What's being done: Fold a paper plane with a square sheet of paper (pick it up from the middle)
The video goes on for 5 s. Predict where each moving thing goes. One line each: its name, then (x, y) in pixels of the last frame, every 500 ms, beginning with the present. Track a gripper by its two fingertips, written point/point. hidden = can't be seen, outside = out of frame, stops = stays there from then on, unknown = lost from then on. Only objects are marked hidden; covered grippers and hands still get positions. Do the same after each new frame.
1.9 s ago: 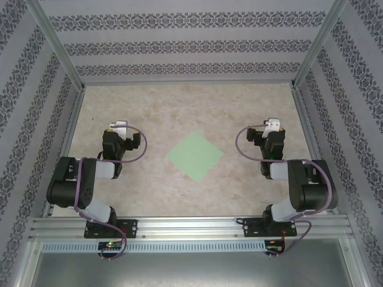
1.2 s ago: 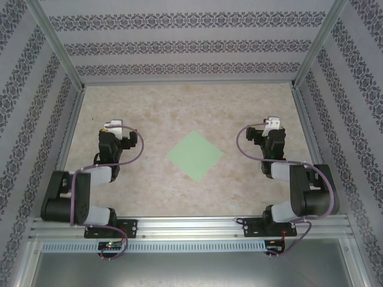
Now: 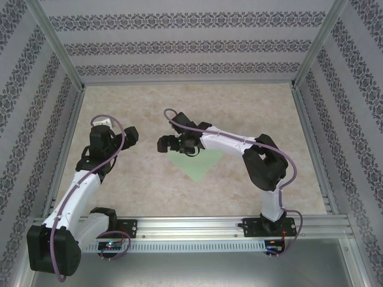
robot's left gripper: (114, 138)/(133, 131) (112, 140)/(132, 133) (114, 140)/(134, 134) (117, 143)/(136, 137) (117, 143)/(136, 138) (116, 144)/(136, 139) (116, 143)/(135, 138) (124, 144)/(143, 140) (128, 144)/(147, 142) stops
robot's right gripper: (161, 149)/(180, 151) (165, 162)/(183, 165) (184, 171)/(202, 170) (191, 145)/(212, 149) (190, 152)/(210, 157) (188, 156)/(207, 159) (189, 160)/(209, 155) (187, 155)/(207, 157) (188, 156)/(208, 158) (190, 157)/(206, 158) (195, 154)/(200, 154)

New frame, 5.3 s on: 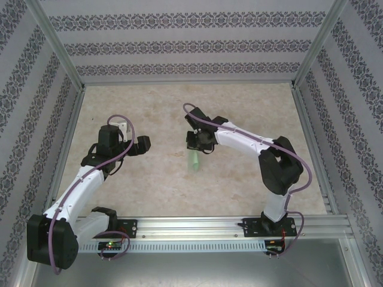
light green paper sheet: (195, 153) (198, 153) (200, 153) (195, 151) (191, 150) stops
robot's left gripper: (128, 144)/(147, 141) (143, 141)/(162, 141) (160, 141)/(179, 143) (164, 141)/(181, 142) (173, 143)/(185, 143) (187, 150)/(192, 149) (196, 144)/(196, 144) (192, 145)/(193, 145) (188, 149)/(191, 148) (180, 145)/(188, 143) (171, 144)/(177, 142)
robot's right gripper: (191, 148)/(193, 148) (196, 148)/(200, 150) (201, 151)/(210, 156) (203, 150)/(214, 155) (197, 148)/(209, 152) (197, 147)/(208, 152) (203, 145)/(214, 151) (197, 140)/(207, 147) (194, 145)/(205, 151) stops

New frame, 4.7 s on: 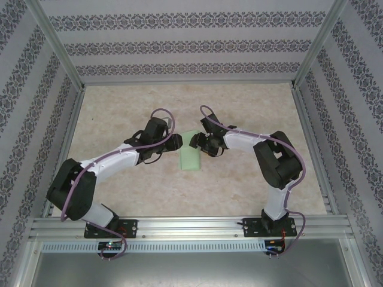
robot's left gripper: (174, 143)/(181, 142) (171, 144)/(177, 143) (171, 144)/(177, 143) (170, 144)/(177, 142) (170, 143)/(176, 142) (170, 144)/(176, 143) (177, 146)/(178, 146) (182, 150)/(183, 149) stops
robot's right gripper: (192, 146)/(203, 152) (193, 145)/(204, 151) (192, 146)/(203, 150) (191, 147)/(203, 151) (191, 147)/(203, 151) (191, 146)/(203, 151) (191, 147)/(204, 151) (191, 147)/(204, 151) (191, 147)/(203, 151) (191, 145)/(204, 150) (195, 139)/(195, 139)

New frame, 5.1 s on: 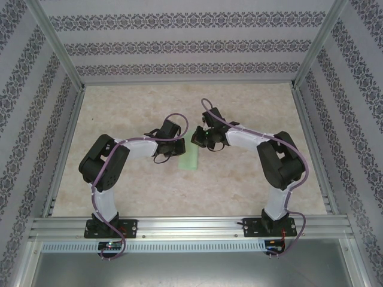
robot's right gripper: (192, 143)/(192, 143) (193, 148)/(193, 148) (195, 151)/(195, 151) (194, 150)/(194, 150) (196, 156)/(196, 156) (194, 154)/(194, 154) (195, 161)/(195, 161) (191, 164)/(191, 164) (192, 166)/(192, 166) (194, 168)/(194, 168) (198, 143)/(198, 143)

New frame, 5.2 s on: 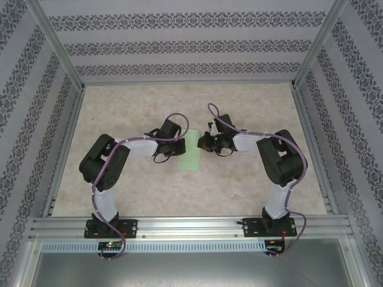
robot's left gripper: (183, 151)/(183, 151) (183, 151)/(183, 151) (183, 151)/(183, 151) (183, 151)/(183, 151) (183, 151)/(183, 151) (183, 151)/(183, 151) (183, 151)/(183, 151) (183, 151)/(183, 151) (183, 151)/(183, 151) (182, 151)/(183, 151) (176, 140)/(183, 138)
robot's right gripper: (197, 147)/(197, 147) (197, 148)/(198, 148) (197, 145)/(197, 145) (198, 137)/(198, 137) (198, 140)/(198, 140) (198, 135)/(198, 136) (198, 136)/(199, 136) (199, 134)/(200, 134) (199, 134)/(200, 134) (201, 129)/(203, 131) (196, 139)/(201, 141)

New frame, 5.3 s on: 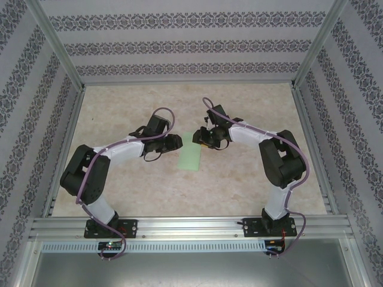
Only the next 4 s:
robot's left gripper: (173, 147)/(180, 145) (174, 148)/(181, 145) (174, 149)/(181, 146) (175, 150)/(182, 147) (175, 150)/(182, 147) (175, 150)/(182, 147) (176, 155)/(183, 152) (173, 166)/(179, 162) (177, 165)/(183, 161)
robot's right gripper: (194, 143)/(200, 145) (193, 149)/(200, 151) stops

